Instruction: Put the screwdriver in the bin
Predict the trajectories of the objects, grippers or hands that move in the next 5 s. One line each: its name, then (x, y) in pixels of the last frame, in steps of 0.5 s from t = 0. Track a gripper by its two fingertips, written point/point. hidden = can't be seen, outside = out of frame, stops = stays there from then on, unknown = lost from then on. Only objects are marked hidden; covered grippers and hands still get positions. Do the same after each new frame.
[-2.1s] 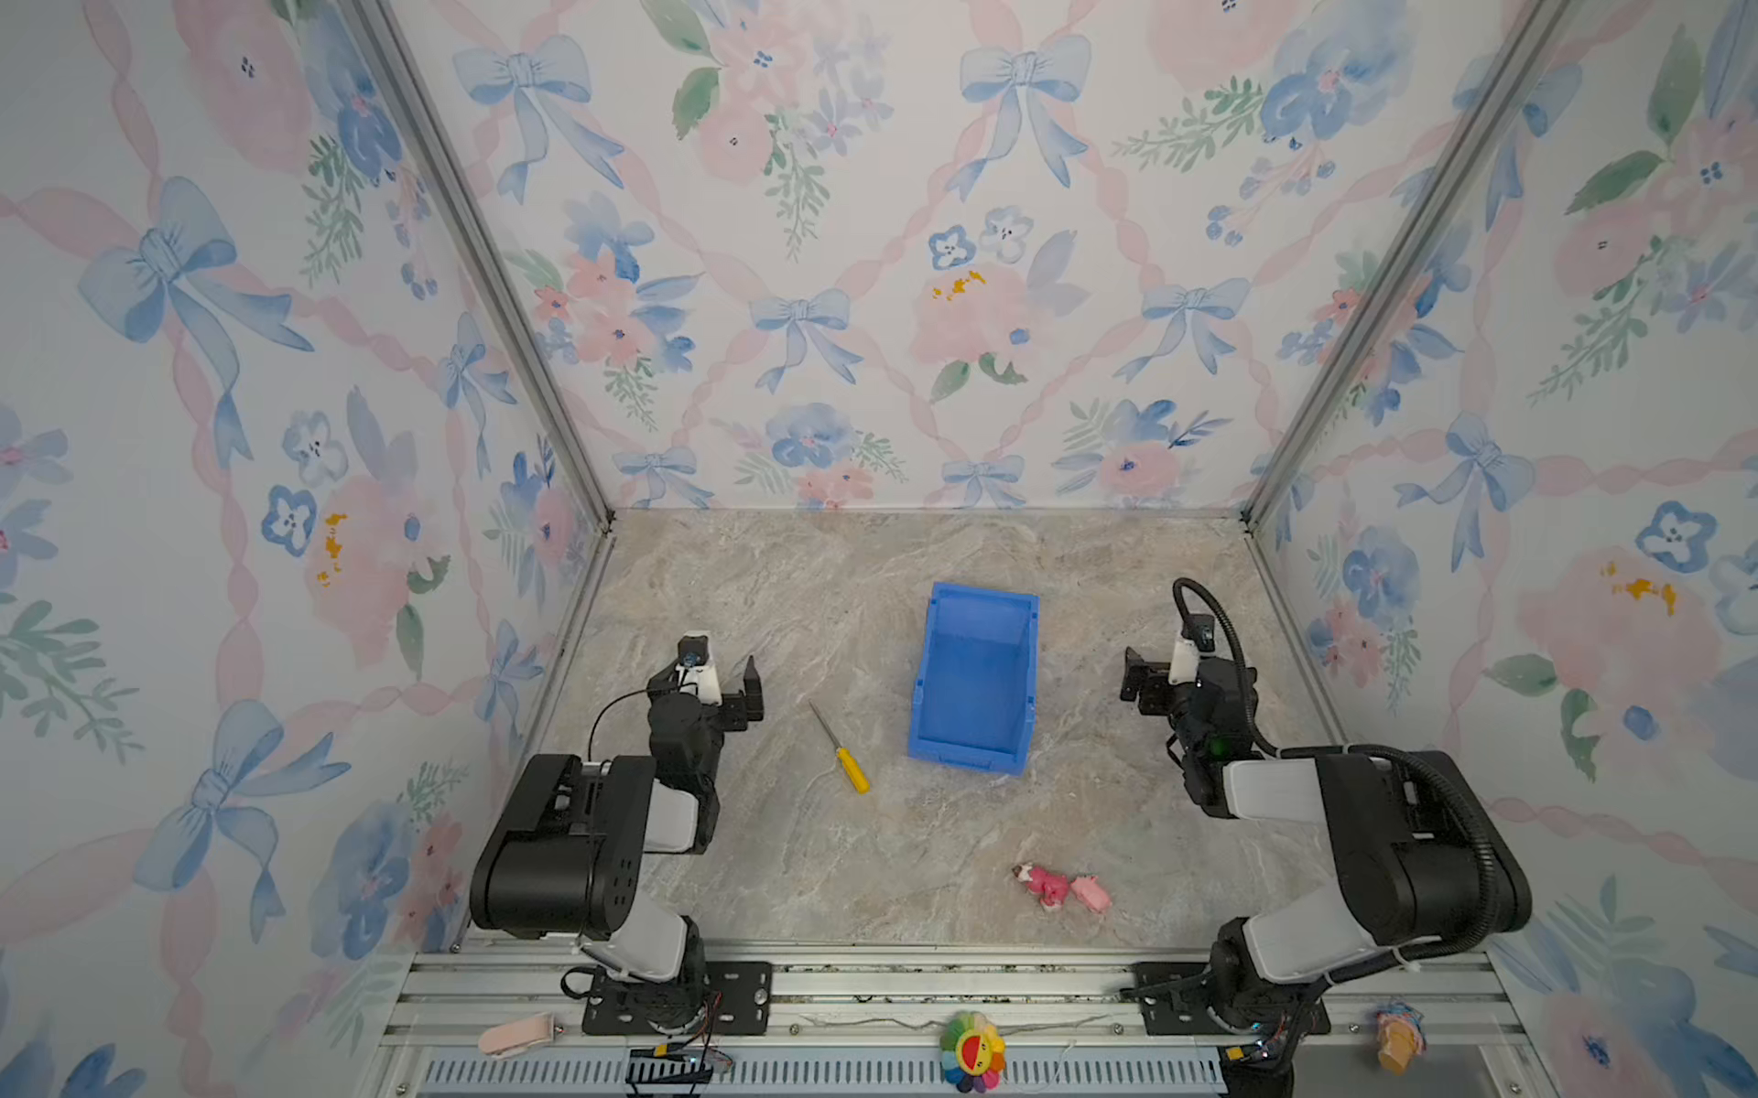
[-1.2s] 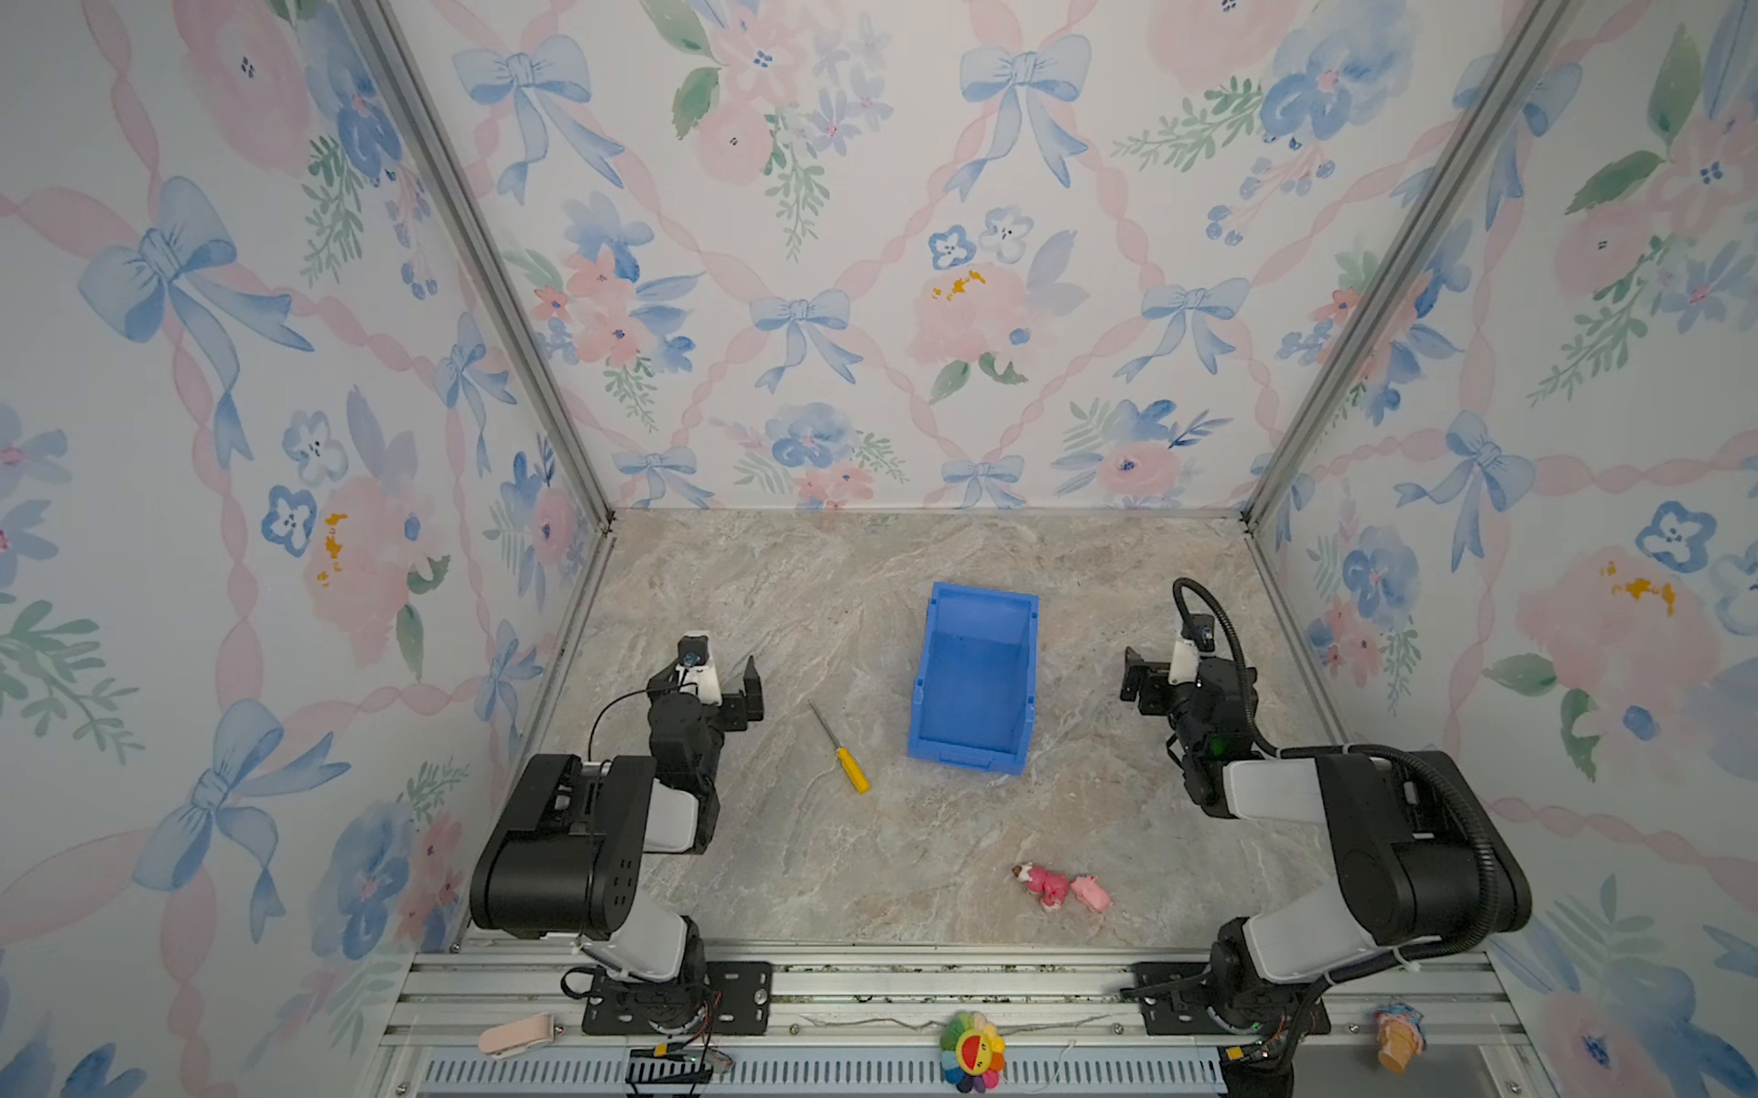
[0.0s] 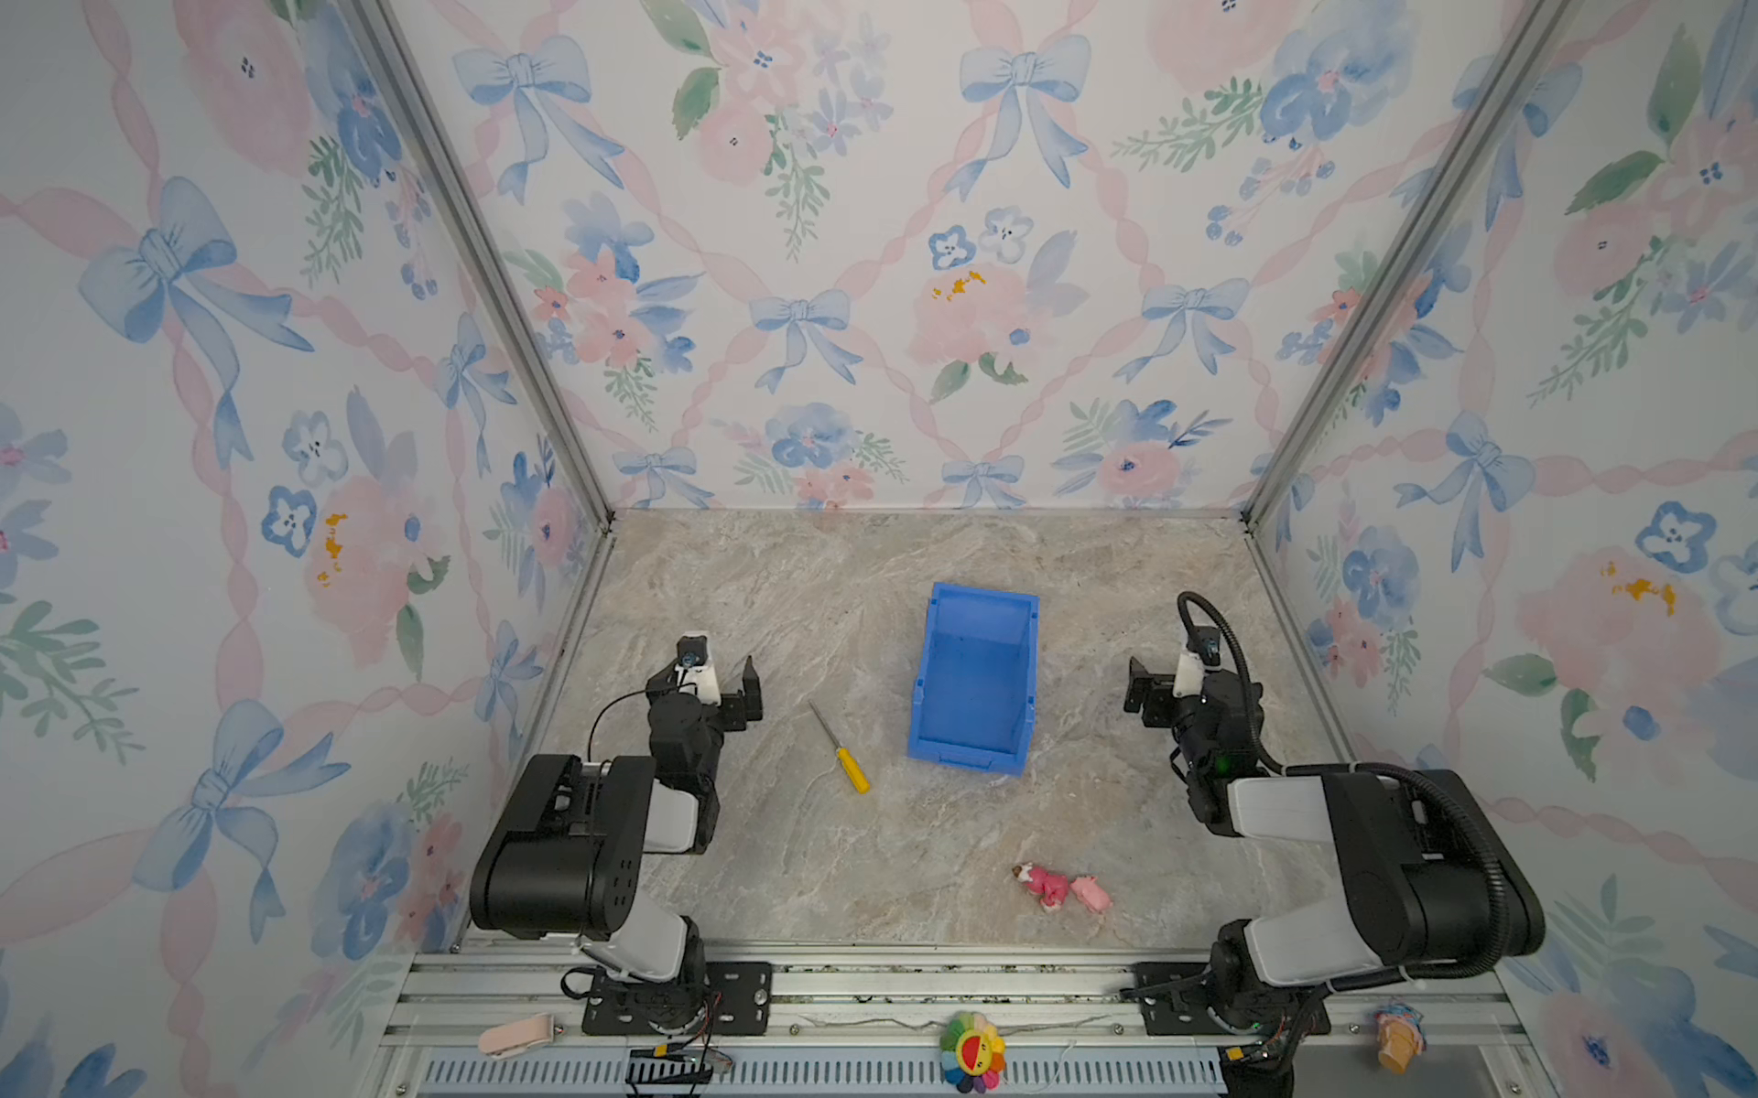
robot's left gripper: (683, 662)/(751, 661) (676, 658)/(745, 655) (666, 644)/(737, 636) (690, 658)/(756, 639) (763, 711)/(826, 685) (808, 739)/(863, 716) (821, 766)/(867, 749) (831, 768)/(860, 758) (833, 771)/(843, 769) (836, 756)/(846, 754) (886, 666)/(897, 665)
robot's right gripper: (1133, 660)/(1200, 663) (1135, 653)/(1205, 656) (1118, 635)/(1191, 631) (1107, 629)/(1182, 629) (1065, 657)/(1137, 653) (1025, 675)/(1092, 660) (1027, 670)/(1093, 653) (1042, 665)/(1108, 651) (1046, 665)/(1112, 651) stops

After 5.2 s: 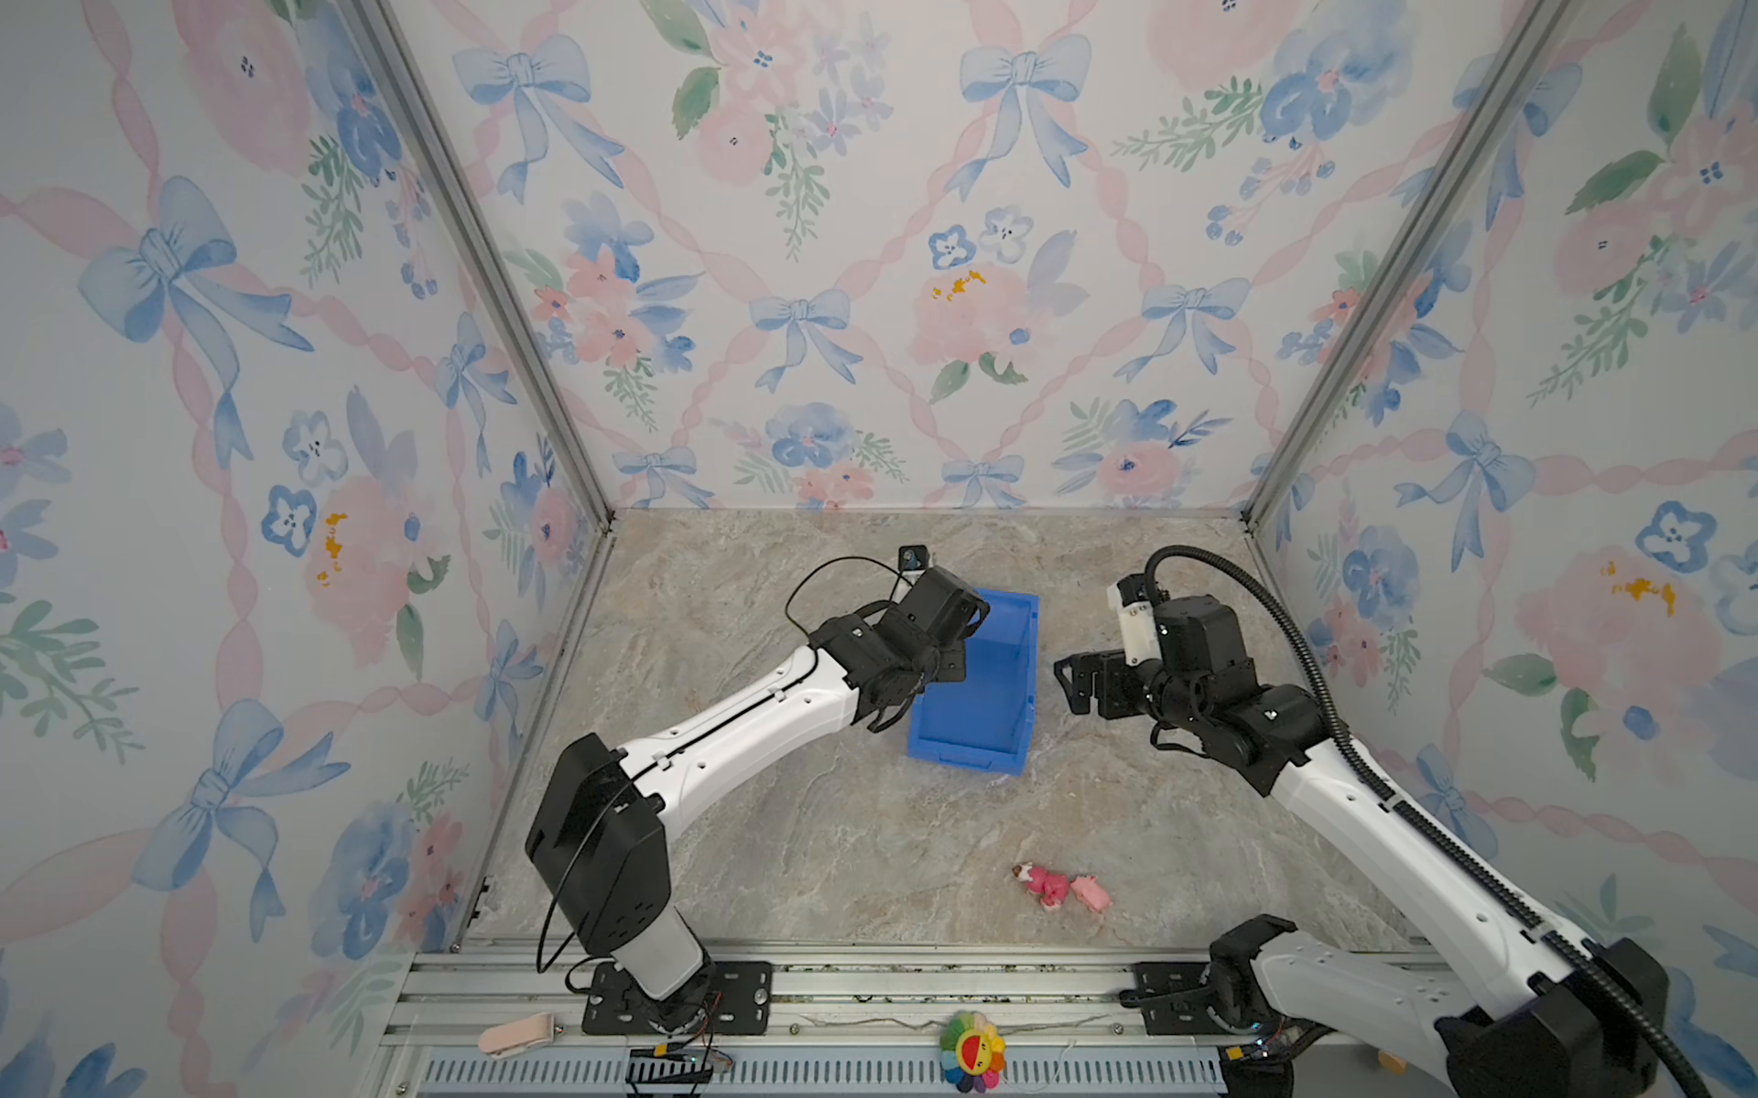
robot's left gripper: (927, 643)/(938, 642) (981, 671)/(990, 671) (980, 694)/(990, 695) (973, 715)/(981, 716) (970, 722)/(979, 723) (963, 721)/(984, 723) (959, 696)/(995, 697) (875, 674)/(949, 682) (682, 707)/(755, 690) (670, 725)/(742, 720) (672, 680)/(741, 674)
robot's right gripper: (1057, 668)/(1124, 659) (1068, 674)/(1137, 668) (1072, 677)/(1141, 673) (1072, 677)/(1141, 673) (1073, 677)/(1141, 672) (1074, 677)/(1143, 673) (1080, 676)/(1149, 672) (1122, 665)/(1193, 671) (1185, 727)/(1260, 745) (1159, 739)/(1231, 745) (1134, 669)/(1198, 672)

